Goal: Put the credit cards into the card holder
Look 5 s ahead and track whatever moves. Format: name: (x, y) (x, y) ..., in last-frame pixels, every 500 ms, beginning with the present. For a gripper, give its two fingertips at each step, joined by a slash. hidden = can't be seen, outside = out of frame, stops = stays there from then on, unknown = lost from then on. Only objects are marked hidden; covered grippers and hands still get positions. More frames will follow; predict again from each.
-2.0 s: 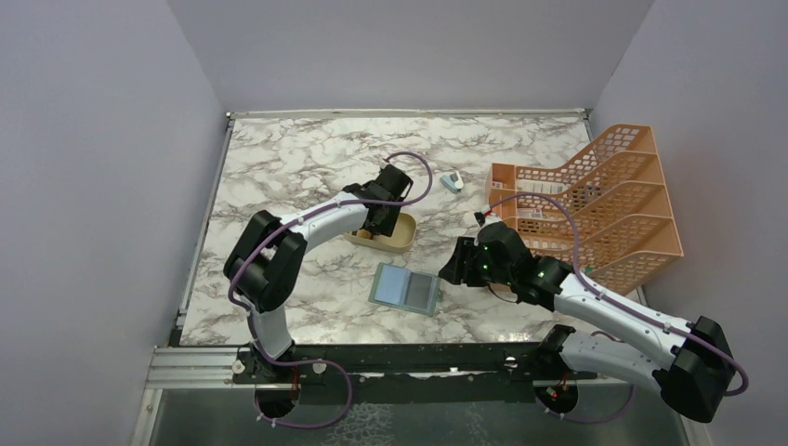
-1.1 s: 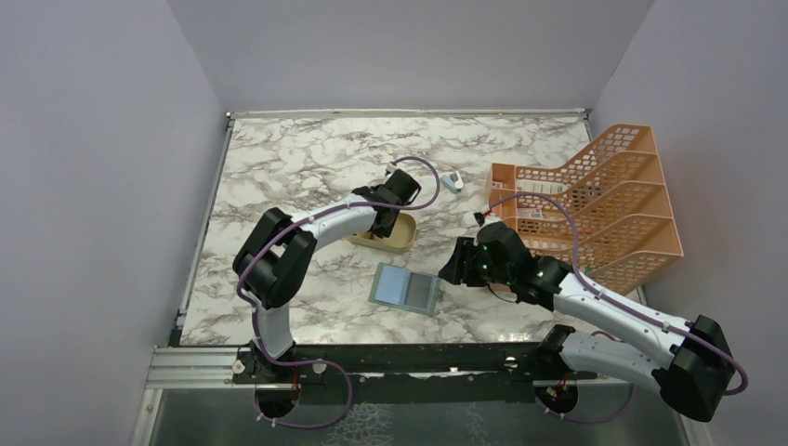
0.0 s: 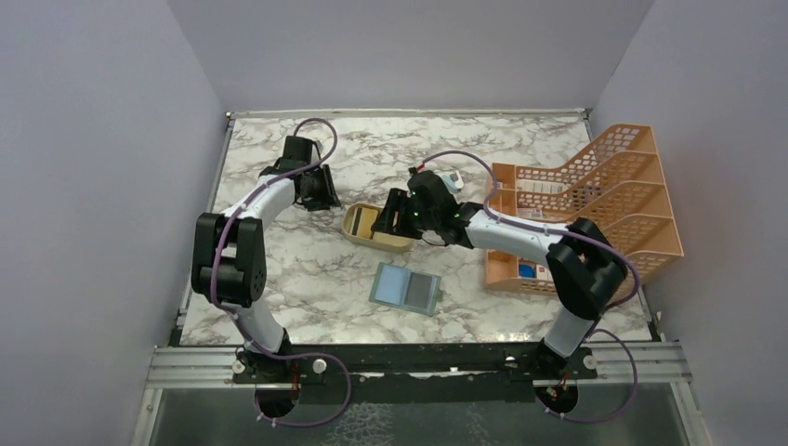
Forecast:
gold credit card with black stripe: (363, 223) (365, 223) (366, 222) (367, 222) (369, 223) (372, 223) (376, 222) (389, 232) (409, 249) (416, 274) (415, 288)
robot's left gripper: (331, 206)/(339, 204) (337, 224)/(344, 221) (341, 235)/(347, 232) (341, 234)/(347, 231) (340, 234)/(347, 231) (340, 234)/(347, 231) (337, 229)/(345, 226) (338, 234)/(346, 231) (365, 262)/(369, 261) (369, 279)/(369, 279) (371, 290)/(371, 289)
robot's right gripper: (373, 229)/(389, 233) (361, 226)/(377, 229) (370, 226)/(379, 228) (372, 224)/(379, 226) (373, 224)/(381, 225) (376, 225)/(382, 226) (382, 224)/(384, 224) (387, 228)/(389, 228) (411, 254)/(412, 254) (421, 282)/(422, 282) (419, 291)/(421, 292)

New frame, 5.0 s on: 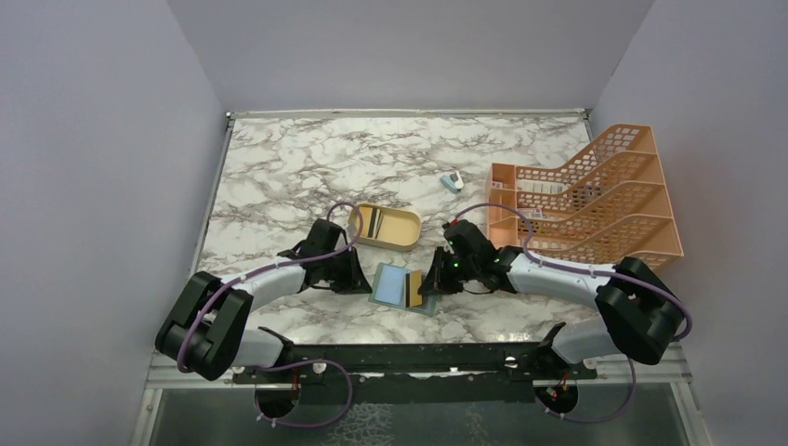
robot's left gripper: (371, 290)/(371, 289) (375, 292)/(376, 291) (376, 293)/(378, 293) (377, 294)/(379, 294) (378, 295)/(380, 295) (380, 297)/(382, 297) (378, 295)/(381, 294) (380, 292)/(383, 291) (382, 290)/(385, 290) (369, 258)/(380, 256) (360, 214)/(382, 217)
robot's right gripper: (419, 291)/(421, 292) (421, 296)/(423, 296) (425, 294)/(427, 294) (425, 290)/(427, 291) (424, 288)/(426, 288) (416, 285)/(423, 287) (414, 280)/(427, 283) (406, 280)/(417, 282) (400, 285)/(410, 286) (402, 280)/(412, 279) (412, 283)/(422, 280)

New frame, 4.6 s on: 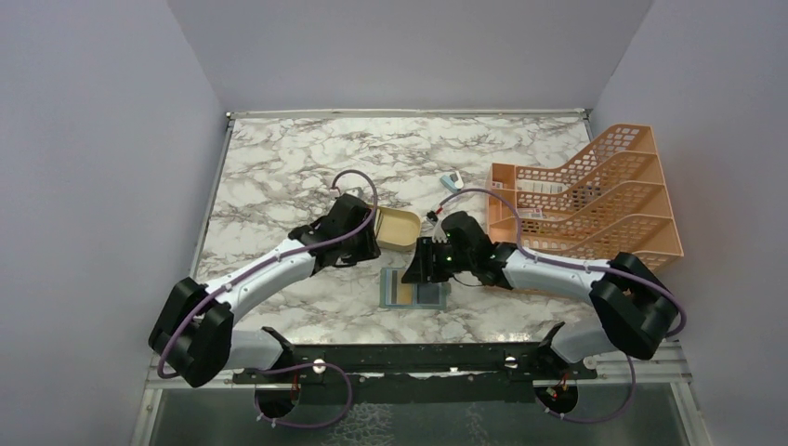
robot's left gripper: (367, 253)/(378, 251) (360, 212)/(383, 215) (360, 220)/(379, 225) (363, 220)/(380, 224) (375, 221)/(377, 222) (371, 214)/(384, 215) (339, 208)/(347, 206) (333, 215)/(341, 212) (336, 219)/(344, 216) stops
robot's right gripper: (403, 280)/(413, 279) (413, 283)/(422, 280) (416, 284)/(426, 281) (418, 283)/(428, 280) (418, 283)/(428, 279) (418, 281)/(429, 277) (397, 245)/(411, 245) (372, 229)/(388, 231) (366, 226)/(381, 229) stops

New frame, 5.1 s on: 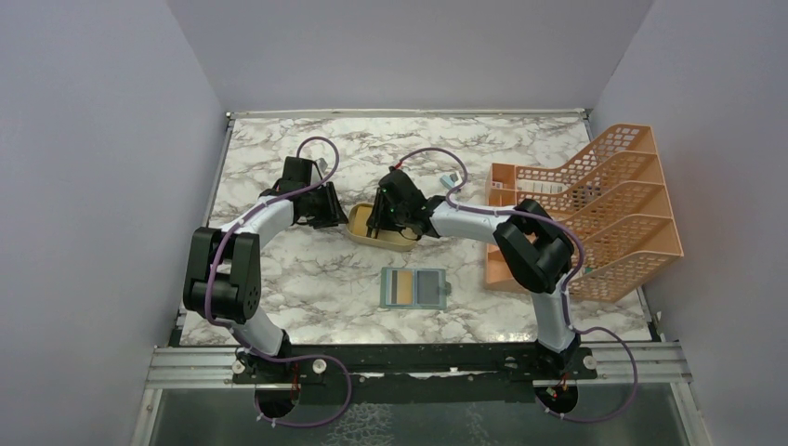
gold credit card with black stripe: (363, 222) (364, 221) (366, 221) (366, 219) (380, 222) (385, 216) (378, 214) (376, 220) (390, 241) (398, 259) (401, 275)
robot's left gripper: (339, 222)/(346, 220) (340, 223)/(347, 221) (340, 224)/(347, 221) (338, 223)/(347, 220) (352, 201)/(364, 198) (371, 199)/(377, 194) (378, 205)/(378, 205) (378, 210)/(378, 210) (382, 228)/(382, 228) (402, 252)/(402, 252) (405, 268)/(405, 268)
robot's right gripper: (370, 222)/(379, 223) (373, 221)/(381, 222) (378, 220)/(381, 220) (373, 219)/(374, 219) (386, 218)/(388, 218) (397, 215)/(398, 216) (387, 216)/(388, 216) (394, 226)/(403, 229) (418, 249)/(430, 249) (427, 266)/(444, 264) (437, 283)/(453, 281)

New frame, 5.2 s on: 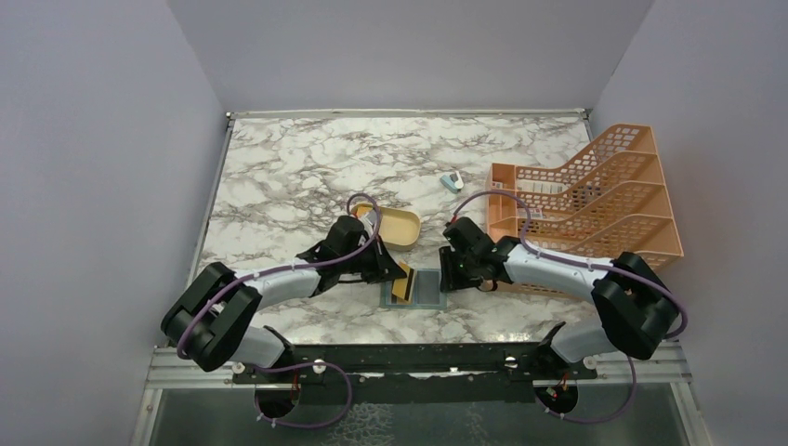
robot's right gripper: (442, 287)/(454, 286) (446, 289)/(453, 288) (446, 289)/(452, 288) (446, 290)/(451, 289) (447, 294)/(451, 294) (447, 295)/(450, 296) stops

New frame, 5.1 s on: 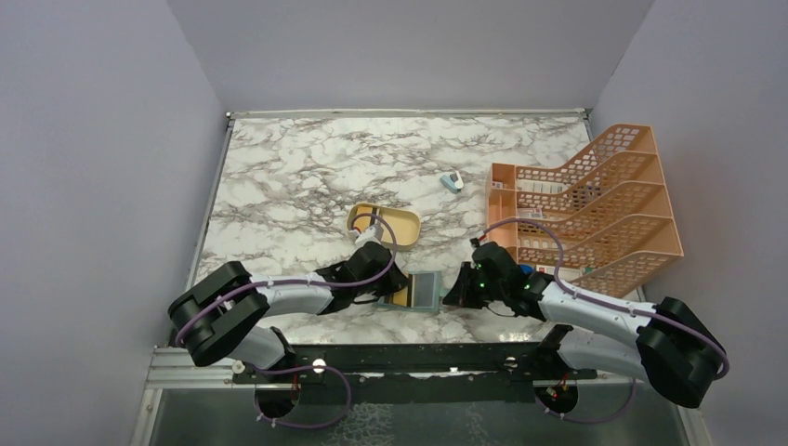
robot's right gripper: (445, 300)/(447, 301) (441, 279)/(453, 281) (444, 287)/(457, 288) (442, 285)/(454, 285) (443, 287)/(454, 287) (445, 291)/(455, 292) (450, 296)/(453, 296) (447, 299)/(449, 299) (445, 301)/(447, 302) stops

